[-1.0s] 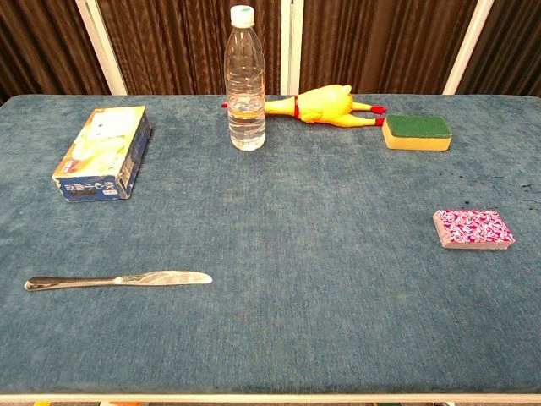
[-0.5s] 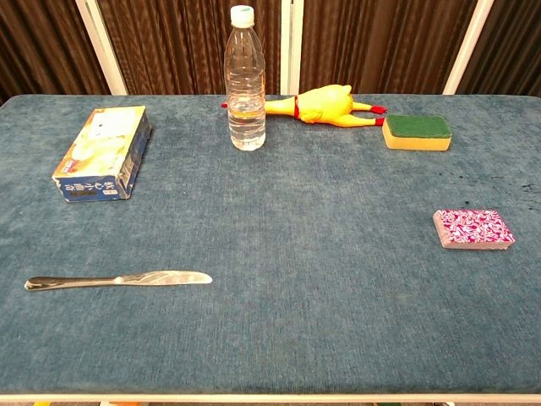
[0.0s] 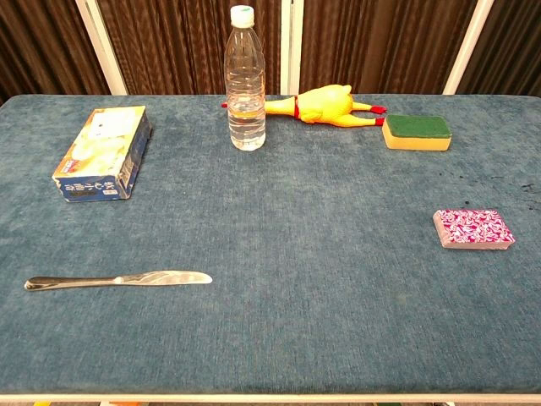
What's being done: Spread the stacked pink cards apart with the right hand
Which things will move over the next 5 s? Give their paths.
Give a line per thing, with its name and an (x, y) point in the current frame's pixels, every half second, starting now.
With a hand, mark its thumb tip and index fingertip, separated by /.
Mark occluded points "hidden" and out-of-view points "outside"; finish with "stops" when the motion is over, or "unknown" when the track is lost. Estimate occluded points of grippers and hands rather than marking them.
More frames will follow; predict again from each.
pink patterned card packet: (474, 227) (474, 227) (474, 227) (474, 227) (474, 227) (474, 227) (473, 227) (473, 226) (472, 213) (464, 185) (442, 168)
right robot hand: outside (539, 218)/(503, 151) (513, 235)/(470, 177) (489, 238)/(457, 194) (484, 246)/(452, 199) (484, 249)/(452, 202) (482, 248)/(455, 207) (481, 246)/(457, 208) (480, 233)/(456, 196) (470, 205)/(449, 169) (449, 185)/(429, 151)

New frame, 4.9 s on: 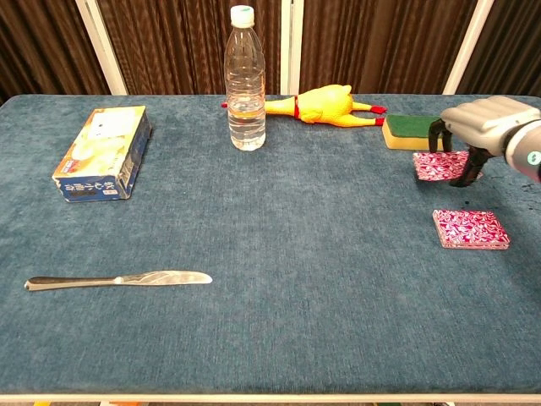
pink patterned card packet: (447, 166) (423, 175) stops
pink patterned card packet: (471, 229) (471, 229) (471, 229) (471, 229) (471, 229) (470, 229) (468, 228) (474, 216) (515, 196) (539, 201) (538, 214)
right robot hand: (452, 184)/(434, 151) (437, 189)/(409, 147) (446, 190)/(416, 148) (489, 232)/(451, 189) (484, 246)/(447, 201) (479, 250)/(446, 208) (475, 248)/(447, 209) (482, 235)/(455, 198) (519, 214)/(504, 178) (539, 220)/(535, 184) (539, 233)/(524, 194)

